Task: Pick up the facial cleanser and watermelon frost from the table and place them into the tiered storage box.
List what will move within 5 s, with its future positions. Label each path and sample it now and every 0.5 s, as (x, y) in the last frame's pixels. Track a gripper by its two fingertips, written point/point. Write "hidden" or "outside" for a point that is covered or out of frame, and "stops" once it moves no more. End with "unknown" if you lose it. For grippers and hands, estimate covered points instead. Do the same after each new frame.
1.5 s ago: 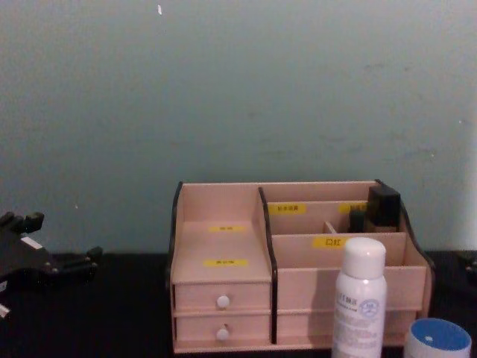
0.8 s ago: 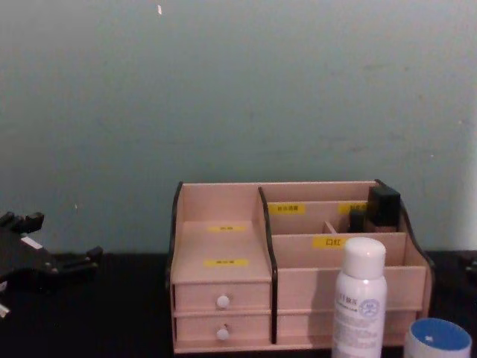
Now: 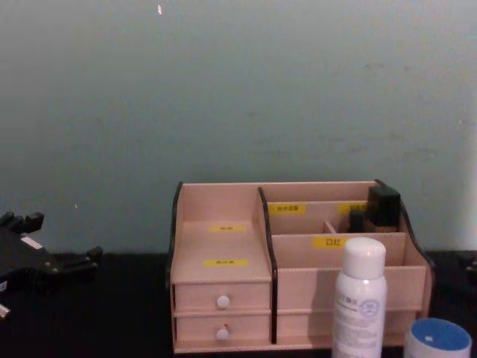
robot's right gripper: (465, 258)/outside (472, 251)/outside (458, 263)/outside (411, 301)/(457, 259) (379, 323)/(424, 284) (358, 327)/(402, 290) (340, 322)/(385, 287) (333, 323)/(377, 290) (331, 326)/(375, 292) (332, 325)/(375, 292) (339, 317)/(366, 297)

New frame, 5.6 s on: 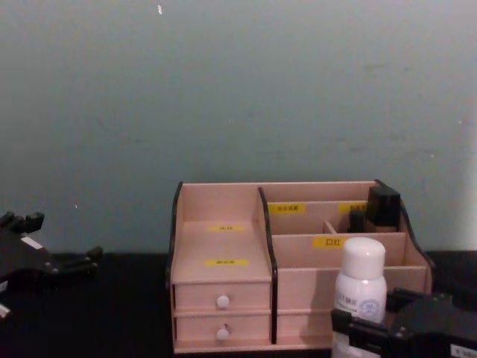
white spray bottle: (359, 321) (361, 321) (364, 264) (361, 220) (348, 196) (335, 172) (326, 165) (319, 171) (311, 176) (309, 191) (309, 200)
robot's right gripper: (340, 317)/(366, 297) (341, 317)/(366, 297) (347, 273)/(372, 255) (344, 194)/(369, 181) (335, 163)/(362, 153) (317, 159)/(344, 151) (305, 161)/(332, 152) (297, 165)/(323, 157) (293, 174)/(319, 166) (292, 192)/(317, 184) (294, 203)/(319, 195)

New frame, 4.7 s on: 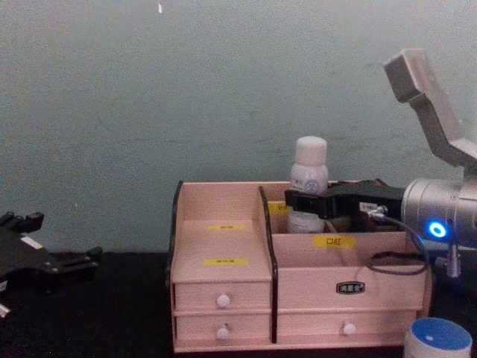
white spray bottle: (308, 197) (310, 202) (308, 205) stops
robot's right gripper: (292, 198)/(317, 189) (294, 203)/(319, 195) (293, 204)/(320, 195) (286, 206)/(329, 193) (288, 200)/(330, 186) (308, 163)/(353, 150) (373, 178)/(416, 160) (431, 241)/(470, 211) (452, 302)/outside (451, 337)/outside (445, 347)/outside

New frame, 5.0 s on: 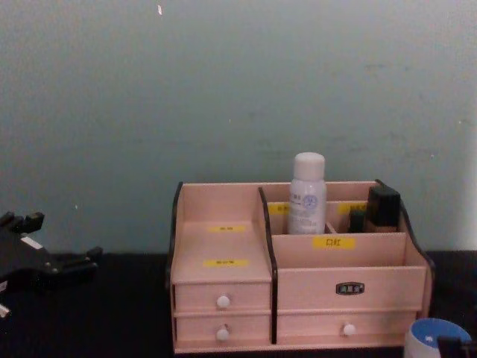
robot's right gripper: (445, 347)/outside (443, 354)/outside (437, 356)/(474, 323) (429, 356)/(466, 325) (427, 357)/(463, 326) outside/(460, 327) outside/(459, 328) outside/(460, 328) (427, 354)/(453, 331) stops

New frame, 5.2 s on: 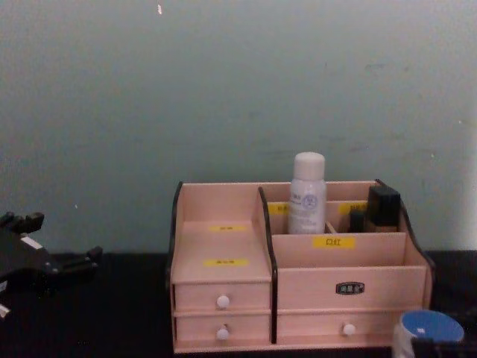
frosted jar with blue lid: (428, 351) (382, 317) (328, 274) (288, 245) (259, 230) (239, 229) (229, 231) (219, 233) stops
robot's right gripper: (419, 346)/(444, 322) (370, 308)/(392, 283) (315, 265)/(337, 242) (276, 235)/(299, 216) (245, 219)/(269, 202) (226, 221)/(251, 204) (213, 225)/(239, 209) (208, 222)/(234, 209) (206, 227)/(233, 214) (206, 227)/(232, 215) (203, 230)/(236, 214)

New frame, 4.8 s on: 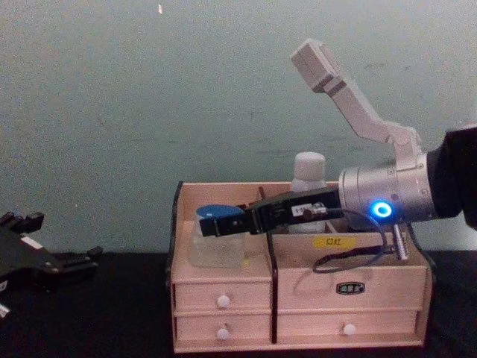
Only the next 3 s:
robot's right gripper: (205, 228)/(233, 215) (202, 231)/(239, 213) (202, 221)/(239, 204) (225, 182)/(264, 170) (333, 168)/(370, 154) (464, 138)/outside outside

